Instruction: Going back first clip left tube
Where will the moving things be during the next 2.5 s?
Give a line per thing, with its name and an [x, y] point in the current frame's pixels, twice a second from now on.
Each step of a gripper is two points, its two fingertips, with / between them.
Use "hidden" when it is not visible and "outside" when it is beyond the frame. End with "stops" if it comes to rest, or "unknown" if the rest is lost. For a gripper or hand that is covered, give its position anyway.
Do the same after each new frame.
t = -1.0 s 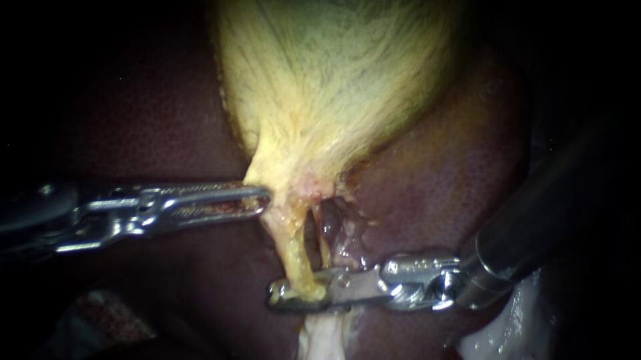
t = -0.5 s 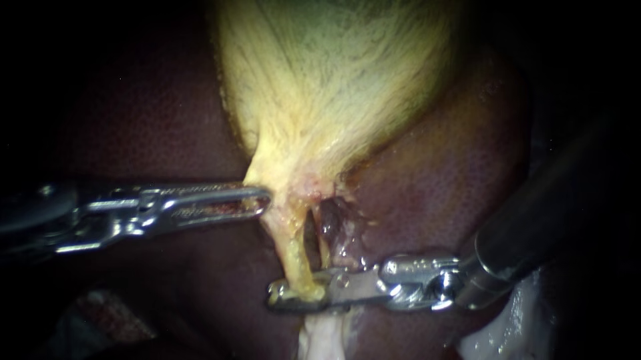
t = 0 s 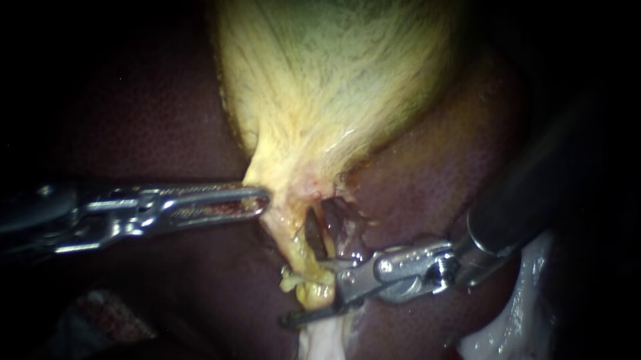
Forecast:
thick yellowish duct: [294, 248] [293, 246] [293, 244] [297, 244] [308, 246] [314, 247]
left gripper: [269, 194]/[265, 208] [269, 194]/[264, 208] [269, 189]/[266, 202] [275, 187]/[272, 199] [294, 190]/[289, 203] [304, 192]/[299, 205]
right gripper: [296, 263]/[280, 322] [303, 253]/[292, 314] [338, 232]/[334, 296] [367, 214]/[368, 279] [380, 211]/[383, 277] [385, 210]/[389, 276]

